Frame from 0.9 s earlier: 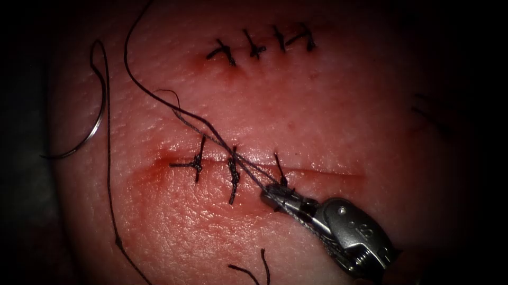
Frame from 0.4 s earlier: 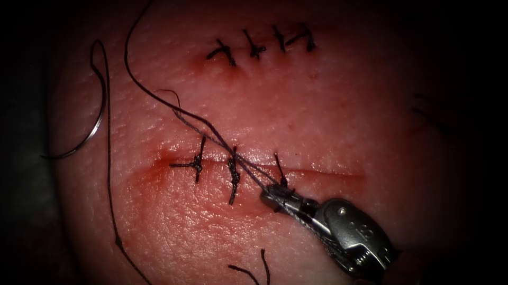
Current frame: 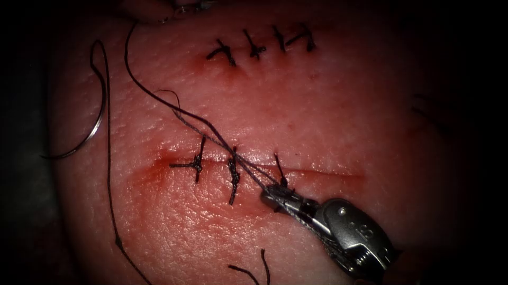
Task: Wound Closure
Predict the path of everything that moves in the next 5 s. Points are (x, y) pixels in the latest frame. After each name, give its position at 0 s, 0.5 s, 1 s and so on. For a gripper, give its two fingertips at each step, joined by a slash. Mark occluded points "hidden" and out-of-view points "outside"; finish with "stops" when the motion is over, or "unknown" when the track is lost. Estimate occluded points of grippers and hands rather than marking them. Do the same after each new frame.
short frayed black suture thread: (225, 147) (225, 147) (225, 147) (225, 147) (225, 147) (225, 147) (226, 146) (232, 141) (242, 132) (258, 115) (274, 99)
long black suture thread: (210, 128) (170, 155) (203, 138) (205, 137) (206, 136) (206, 136) (206, 136) (206, 137) (207, 135) (212, 129) (216, 123)
left gripper: outside (247, 46)/(248, 37) (204, 66)/(212, 49) (193, 91)/(217, 68) (182, 116)/(222, 86) (175, 128)/(218, 99) (173, 134)/(210, 111) (192, 130)/(210, 119) (214, 117)/(220, 113) (238, 89)/(244, 86) (262, 62)/(269, 58)
right gripper: (263, 196)/(267, 188) (263, 196)/(267, 188) (263, 196)/(267, 188) (263, 196)/(267, 188) (263, 196)/(267, 188) (263, 195)/(267, 187) (263, 192)/(267, 184) (262, 192)/(267, 183) (263, 187)/(268, 179) (266, 176)/(272, 168) (270, 166)/(276, 157)

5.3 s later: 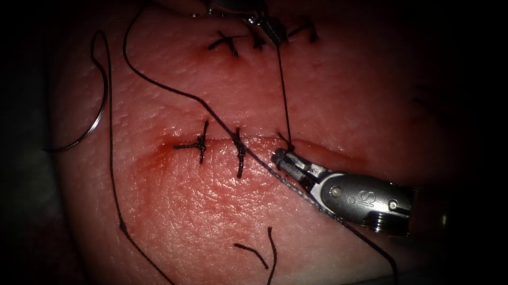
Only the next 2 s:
short frayed black suture thread: (283, 89) (236, 136) (208, 164) stops
long black suture thread: (218, 119) (211, 136) (206, 146) stops
right gripper: (272, 159)/(278, 150) (268, 189)/(274, 180) (266, 207)/(271, 198) stops

